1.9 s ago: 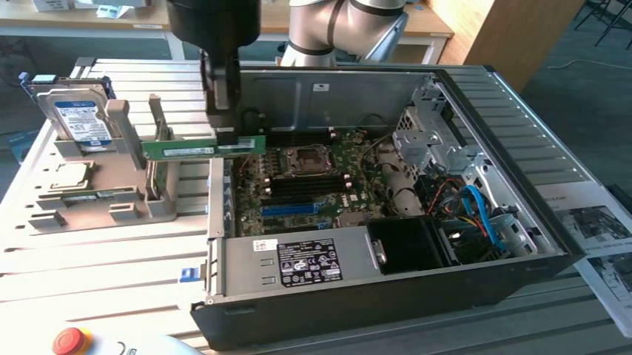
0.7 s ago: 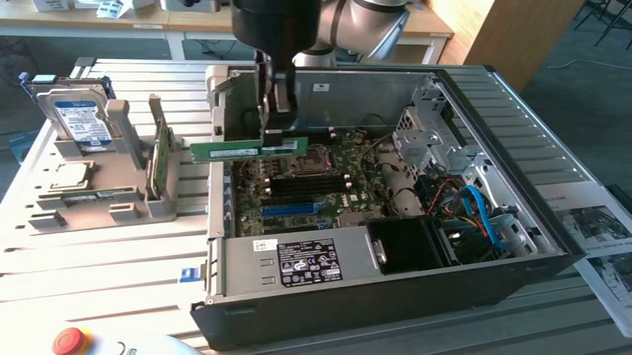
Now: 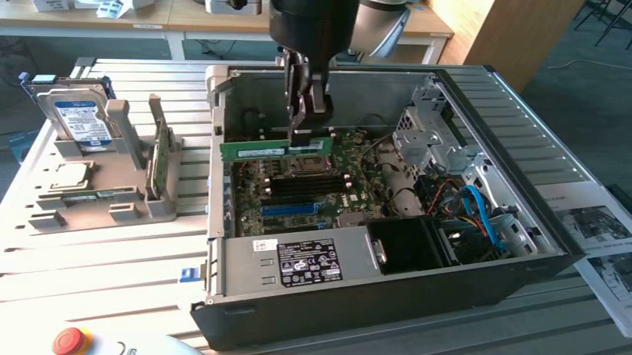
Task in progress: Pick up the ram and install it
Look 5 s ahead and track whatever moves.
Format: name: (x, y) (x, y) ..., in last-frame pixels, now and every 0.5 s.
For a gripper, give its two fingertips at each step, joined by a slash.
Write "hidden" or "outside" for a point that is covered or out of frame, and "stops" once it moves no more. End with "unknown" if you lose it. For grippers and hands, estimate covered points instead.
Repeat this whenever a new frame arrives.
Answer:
green RAM stick: (276, 149) (277, 147) (278, 144) (278, 139) (279, 132) (280, 125) (281, 120) (281, 118) (286, 117) (294, 117) (305, 117)
gripper: (297, 142)/(297, 143) (300, 142)/(300, 143) (300, 139)/(300, 140) (300, 133)/(300, 135) (301, 127)/(301, 128) (301, 119)/(301, 120) (301, 113)/(301, 114) (301, 110)/(302, 111) (302, 110)/(302, 111) (311, 110)/(312, 111) (323, 109)/(324, 110)

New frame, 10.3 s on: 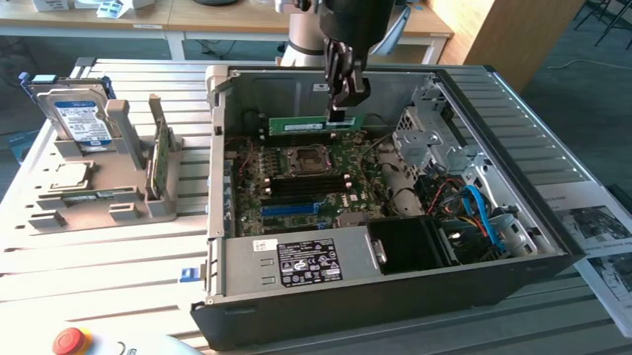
green RAM stick: (316, 125) (315, 130) (315, 135) (314, 139) (313, 143) (313, 148) (312, 152) stops
gripper: (335, 116)/(335, 117) (334, 121)/(334, 123) (333, 126)/(333, 128) (332, 131)/(332, 132) (331, 136)/(332, 137) (330, 141)/(331, 141) (330, 145)/(330, 146) stops

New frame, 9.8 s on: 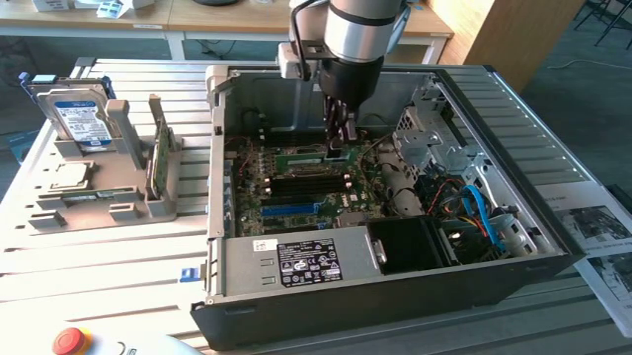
green RAM stick: (317, 160) (318, 155) (318, 149) (319, 143) (320, 140) (320, 137) (320, 136) (320, 136) (320, 136) (320, 140) (320, 144)
gripper: (332, 154)/(332, 155) (333, 148)/(334, 149) (334, 143)/(335, 144) (336, 138)/(336, 139) (337, 133)/(337, 134) (338, 129)/(338, 130) (338, 129)/(339, 129) (338, 129)/(339, 129) (338, 129)/(339, 129) (338, 131)/(338, 132) (337, 136)/(337, 137)

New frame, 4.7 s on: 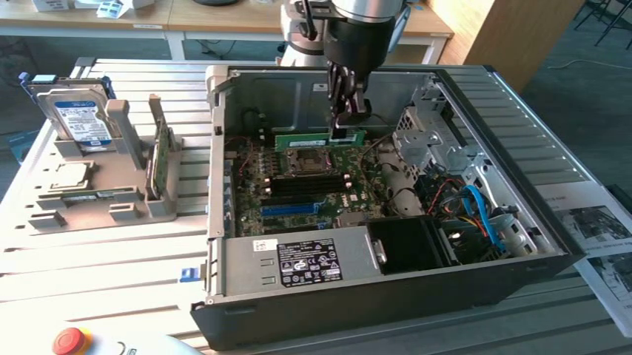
green RAM stick: (320, 141) (319, 145) (319, 149) (318, 153) (318, 158) (317, 162) (317, 166) (316, 170) (315, 173) (315, 176) (314, 179)
gripper: (337, 133)/(338, 134) (336, 137)/(337, 138) (336, 142)/(336, 143) (335, 146)/(335, 147) (334, 150)/(334, 151) (333, 154)/(333, 155) (332, 158)/(332, 159) (331, 162)/(332, 163) (330, 166)/(331, 167) (330, 169)/(330, 170) (329, 173)/(329, 174)

